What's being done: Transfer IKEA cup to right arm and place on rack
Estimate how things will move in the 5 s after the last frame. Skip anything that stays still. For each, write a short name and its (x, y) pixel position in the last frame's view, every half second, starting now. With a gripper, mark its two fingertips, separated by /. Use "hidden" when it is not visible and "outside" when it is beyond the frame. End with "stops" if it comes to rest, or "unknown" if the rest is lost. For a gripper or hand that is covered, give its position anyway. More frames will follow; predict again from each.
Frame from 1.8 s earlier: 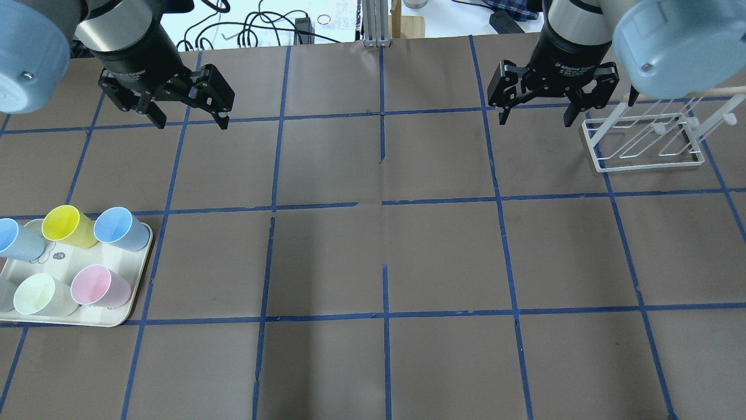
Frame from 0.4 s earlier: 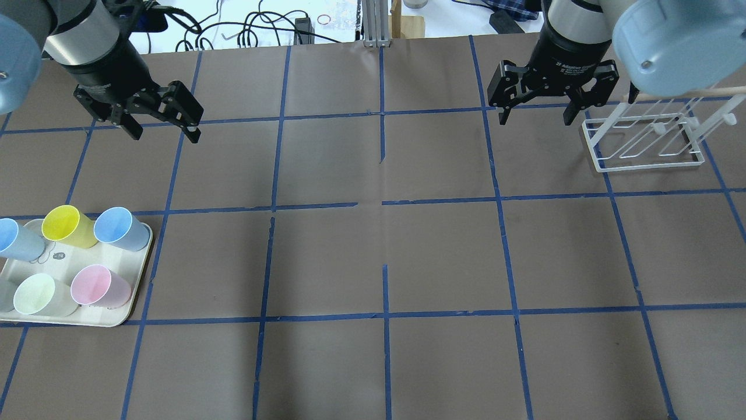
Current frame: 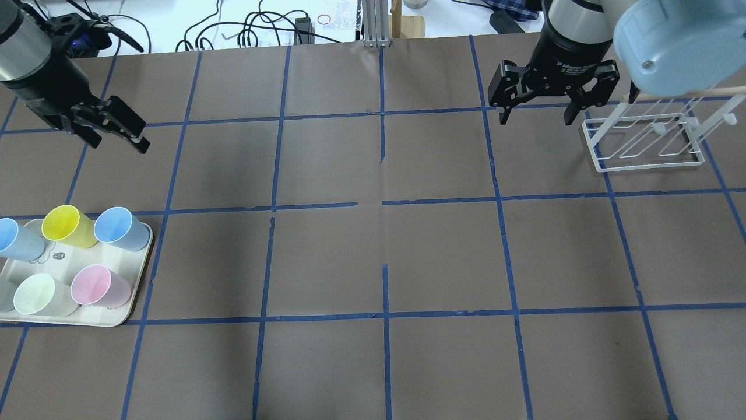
light blue plastic cup: (121, 229) (121, 229) (121, 229) (121, 229) (121, 229) (121, 229) (121, 229) (107, 197) (189, 133) (300, 67) (384, 33)
robot's left gripper: (101, 144)/(146, 149) (62, 158)/(95, 170) (61, 174)/(89, 191) (76, 191)/(100, 210) (85, 199)/(109, 219) (94, 208)/(116, 226) (105, 216)/(107, 217) (86, 179)/(87, 179) (162, 121)/(163, 121) (283, 83)/(284, 82) (364, 53)/(364, 52)
robot's right gripper: (506, 120)/(564, 120) (506, 121)/(565, 121) (506, 121)/(565, 122) (506, 121)/(565, 122) (506, 121)/(565, 122) (506, 121)/(565, 122) (506, 121)/(565, 122) (508, 120)/(567, 121) (510, 119)/(569, 122) (520, 105)/(575, 120) (513, 72)/(552, 111)

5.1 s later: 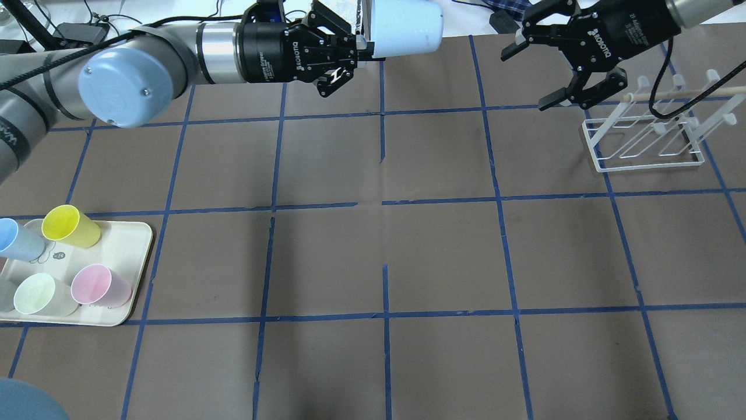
light blue plastic cup: (404, 26) (420, 34) (436, 42) (443, 50) (443, 52) (439, 50) (438, 50) (447, 49) (464, 66) (508, 114) (567, 111)
robot's left gripper: (385, 52)/(385, 50) (423, 58)/(423, 56) (426, 70)/(425, 69) (426, 77)/(426, 76) (426, 79)/(426, 78) (426, 79)/(425, 78) (424, 87)/(423, 66) (367, 98)/(364, 46) (313, 141)/(325, 101) (261, 159)/(294, 140) (211, 116)/(261, 117)
robot's right gripper: (503, 58)/(538, 104) (483, 14)/(503, 78) (483, 1)/(496, 70) (460, 5)/(473, 74) (447, 13)/(463, 81) (444, 24)/(455, 74) (445, 25)/(457, 72) (451, 22)/(463, 68) (472, 46)/(491, 85) (504, 95)/(534, 120) (563, 111)/(600, 119)

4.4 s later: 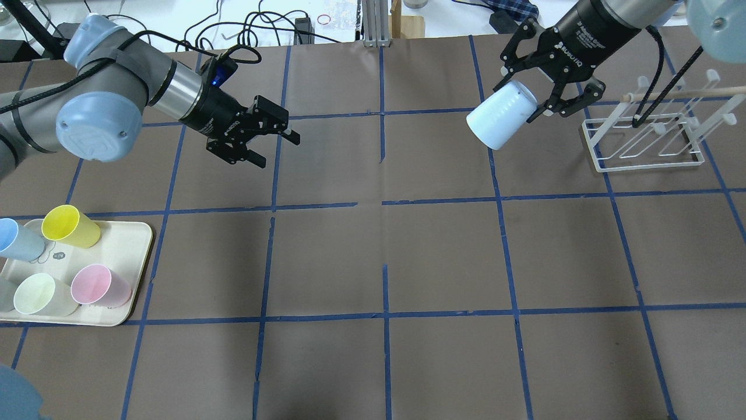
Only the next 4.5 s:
light blue plastic cup: (501, 114) (561, 111) (620, 108) (666, 106) (663, 109) (656, 117) (650, 140) stops
robot's left gripper: (267, 162)/(298, 141) (216, 119)/(265, 119) (182, 117)/(238, 123) (167, 118)/(224, 121) stops
robot's right gripper: (500, 91)/(528, 117) (556, 112)/(593, 121) (619, 95)/(658, 93) (659, 93)/(699, 88) (653, 93)/(690, 88) (642, 104)/(678, 99) (634, 104)/(684, 99) (609, 96)/(664, 90) (527, 110)/(582, 102) (503, 113)/(563, 113)

